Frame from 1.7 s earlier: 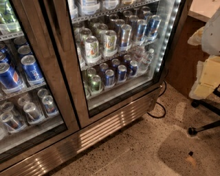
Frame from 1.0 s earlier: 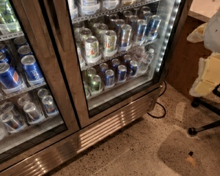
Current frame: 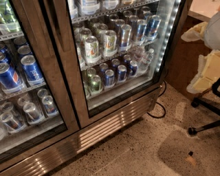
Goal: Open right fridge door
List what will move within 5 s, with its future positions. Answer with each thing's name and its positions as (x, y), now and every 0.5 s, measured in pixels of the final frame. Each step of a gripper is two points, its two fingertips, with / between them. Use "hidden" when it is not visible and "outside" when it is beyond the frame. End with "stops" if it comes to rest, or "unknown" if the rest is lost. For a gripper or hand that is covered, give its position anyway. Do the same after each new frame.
robot gripper: (183, 37)/(188, 90) (176, 27)/(177, 79) (170, 19)/(169, 71) (164, 13)/(163, 65) (153, 10)/(152, 58) (139, 9)/(140, 49) (128, 10)/(131, 45) (117, 13)/(122, 42) (103, 17)/(112, 42) (102, 13)/(111, 39) (99, 12)/(109, 38)

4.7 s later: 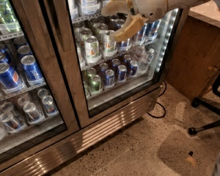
robot gripper: (102, 12)/(111, 37) (98, 11)/(107, 38) (93, 10)/(104, 39) (88, 12)/(100, 39) (85, 16)/(97, 41) (84, 19)/(96, 42) (83, 18)/(95, 41) (83, 17)/(95, 41) (81, 15)/(92, 39) (80, 13)/(90, 37) (77, 14)/(86, 39)

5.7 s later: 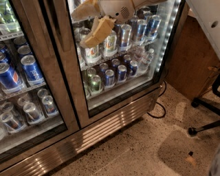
robot gripper: (72, 17)/(81, 44) (68, 12)/(76, 42) (65, 8)/(73, 37) (65, 7)/(73, 37) (65, 9)/(72, 39) (66, 12)/(72, 41) (68, 17)/(73, 45) (69, 21)/(74, 47) (69, 25)/(76, 50) (70, 27)/(78, 53) (70, 29)/(81, 56)

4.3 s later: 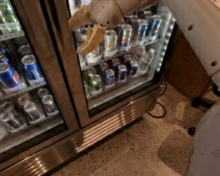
robot gripper: (70, 27)/(78, 52) (70, 29)/(80, 55) (70, 31)/(82, 57) (70, 32)/(83, 59) (70, 33)/(82, 59) (70, 33)/(85, 61) (70, 33)/(89, 65) (71, 34)/(86, 63) (79, 35)/(85, 47) (91, 18)/(93, 24) (97, 3)/(99, 24)

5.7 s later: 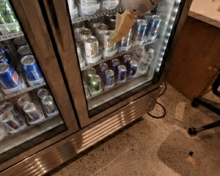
robot gripper: (102, 0)/(109, 40) (107, 0)/(111, 44) (112, 0)/(112, 49) (113, 0)/(111, 51) (106, 2)/(103, 49) (100, 3)/(96, 47) (88, 0)/(84, 41) (75, 0)/(72, 35) (65, 0)/(63, 35) (58, 4)/(59, 42) (51, 8)/(54, 48)

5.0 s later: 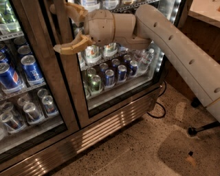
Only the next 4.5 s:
robot gripper: (51, 8)/(54, 48) (48, 11)/(51, 45) (48, 13)/(50, 32) (49, 15)/(51, 23) (49, 15)/(51, 21) (49, 15)/(51, 20) (49, 15)/(51, 20) (48, 13)/(49, 18) (47, 12)/(48, 17) (46, 11)/(48, 16)

